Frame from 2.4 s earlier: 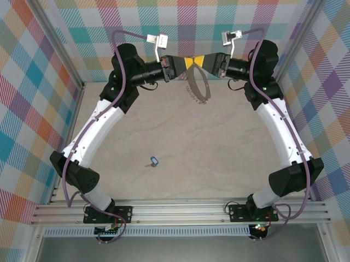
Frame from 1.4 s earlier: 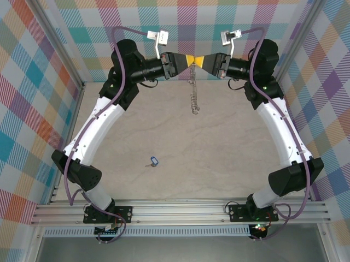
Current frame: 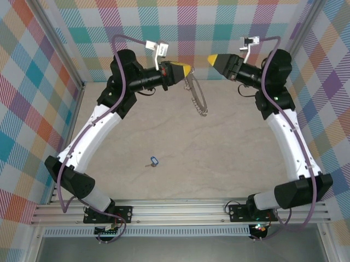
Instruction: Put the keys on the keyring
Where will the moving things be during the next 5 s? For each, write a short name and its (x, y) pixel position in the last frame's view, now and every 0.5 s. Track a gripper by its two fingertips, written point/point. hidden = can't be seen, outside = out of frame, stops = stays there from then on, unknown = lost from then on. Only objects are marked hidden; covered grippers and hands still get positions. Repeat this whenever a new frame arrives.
large metal keyring plate with small rings: (196, 91) (186, 91) (193, 89) (192, 88) (189, 89) (188, 89) (192, 88) (194, 86) (194, 85) (192, 86) (185, 94)
robot's left gripper: (190, 68)/(190, 68) (184, 64)/(184, 64) (187, 63)/(187, 64) (190, 61)/(190, 61) (192, 61)/(192, 61) (189, 55)/(193, 59) (192, 57)/(194, 58) (194, 58)/(195, 58) (194, 58)/(195, 58) (195, 58)/(195, 58) (185, 71)/(185, 71)
robot's right gripper: (208, 59)/(211, 61) (208, 66)/(211, 68) (196, 64)/(197, 65) (194, 64)/(195, 65) (194, 62)/(194, 62) (194, 61)/(194, 61) (194, 59)/(194, 59) (196, 58)/(196, 58) (197, 57)/(197, 57) (198, 56)/(198, 56) (210, 77)/(215, 82)

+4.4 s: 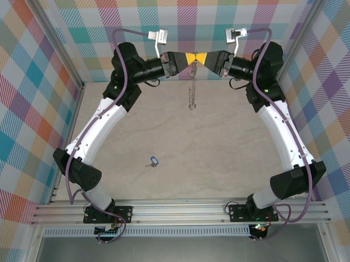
large metal keyring plate with small rings: (193, 84) (187, 92) (180, 99) (162, 97) (156, 95) (151, 94) (149, 95) (150, 96) (155, 96) (161, 96) (171, 96)
key with blue tag: (153, 162) (153, 162) (153, 162) (153, 162) (153, 162) (153, 162) (153, 162) (154, 164) (174, 154) (192, 118) (194, 95)
robot's left gripper: (195, 57)/(195, 57) (188, 70)/(188, 70) (173, 77)/(174, 77) (157, 79)/(157, 79) (145, 76)/(145, 76) (139, 75)/(139, 75) (140, 77)/(140, 77) (140, 77)/(140, 77) (145, 79)/(145, 79) (155, 76)/(155, 76) (166, 74)/(167, 74)
robot's right gripper: (198, 56)/(198, 56) (209, 66)/(213, 71) (193, 130)/(200, 136) (174, 156)/(185, 159) (158, 163)/(167, 165) (154, 164)/(162, 166) (155, 163)/(160, 165) (158, 164)/(158, 164) (178, 150)/(178, 150) (196, 115)/(196, 115) (199, 90)/(199, 90)

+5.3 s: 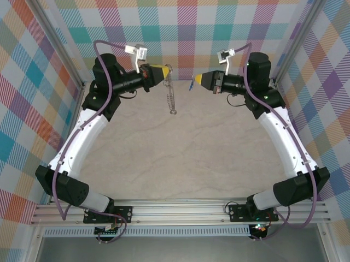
large metal keyring plate with small rings: (170, 91) (176, 93) (180, 92) (180, 93) (181, 91) stops
key with blue tag: (192, 83) (193, 77) (194, 75) (194, 70) (188, 68) (185, 69) (186, 70) (187, 70) (189, 72) (190, 74) (187, 75)
robot's left gripper: (168, 69)/(168, 69) (176, 71)/(176, 71) (179, 69)/(179, 69) (179, 63)/(179, 63) (179, 66)/(180, 66) (180, 66)/(180, 66) stops
robot's right gripper: (196, 78)/(196, 78) (196, 73)/(197, 73) (197, 71)/(197, 71) (198, 65)/(198, 65) (191, 61)/(191, 61) (187, 64)/(187, 64) (188, 63)/(188, 63) (191, 65)/(191, 65) (193, 66)/(193, 66) (196, 69)/(196, 69) (189, 68)/(189, 68)

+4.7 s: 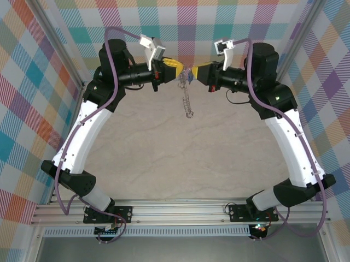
key with blue tag: (190, 75) (184, 75) (183, 74) (182, 73) (182, 73) (184, 77) (186, 77) (185, 73) stops
robot's left gripper: (182, 67)/(182, 67) (182, 67)/(182, 67) (182, 66)/(182, 67) (182, 65)/(182, 65) (182, 66)/(182, 66) (182, 67)/(182, 67) (182, 67)/(182, 67) (181, 62)/(181, 62) (181, 60)/(182, 60) stops
robot's right gripper: (193, 69)/(193, 69) (188, 68)/(188, 68) (187, 67)/(187, 67) (185, 64)/(185, 64) (186, 69)/(186, 69) (188, 71)/(188, 71) (189, 73)/(189, 73) (191, 73)/(193, 72) (195, 60)/(197, 59) (187, 59)/(189, 59) (185, 61)/(185, 60)

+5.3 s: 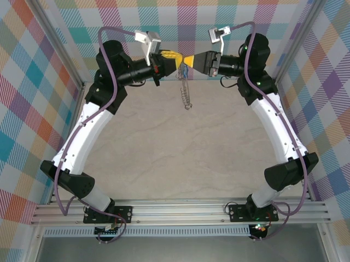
large metal keyring plate with small rings: (184, 85) (182, 86) (180, 88) (187, 100) (190, 103) (184, 103) (186, 106) (187, 108) (188, 107) (185, 104) (181, 104)
key with blue tag: (185, 70) (186, 71) (186, 74) (193, 92) (197, 93) (191, 94) (193, 96) (194, 97) (194, 96) (190, 93) (189, 93)
robot's left gripper: (182, 57)/(182, 58) (183, 56)/(183, 56) (180, 54)/(183, 57) (166, 57)/(183, 66) (167, 72)/(183, 78) (169, 77)/(183, 83) (177, 85)/(182, 88) (179, 85)/(183, 88) (181, 81)/(184, 84) (184, 80)/(186, 81) (186, 80)/(187, 81)
robot's right gripper: (185, 61)/(185, 61) (183, 59)/(183, 59) (185, 63)/(185, 63) (191, 81)/(191, 81) (194, 82)/(194, 82) (191, 85)/(191, 85) (192, 88)/(192, 88) (190, 86)/(190, 86) (189, 86)/(189, 86) stops

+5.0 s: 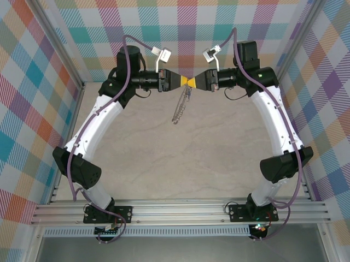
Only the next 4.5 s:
large metal keyring plate with small rings: (181, 104) (187, 103) (192, 102) (189, 99) (187, 96) (188, 94) (186, 94) (185, 93) (187, 90) (187, 91)
key with blue tag: (189, 93) (192, 92) (195, 90) (195, 87) (195, 83) (194, 82) (192, 81) (189, 81) (190, 80) (192, 81)
robot's left gripper: (186, 80)/(187, 81) (187, 80)/(187, 80) (189, 76)/(189, 76) (190, 72)/(190, 72) (190, 73)/(190, 73) (190, 72)/(190, 72) (190, 70)/(190, 70) stops
robot's right gripper: (188, 84)/(188, 84) (189, 83)/(189, 83) (191, 83)/(194, 83) (194, 83)/(197, 83) (201, 75)/(204, 76) (196, 79)/(198, 79) (194, 82)/(196, 83) (193, 84)/(193, 84) (187, 88)/(187, 88) (197, 86)/(199, 87)

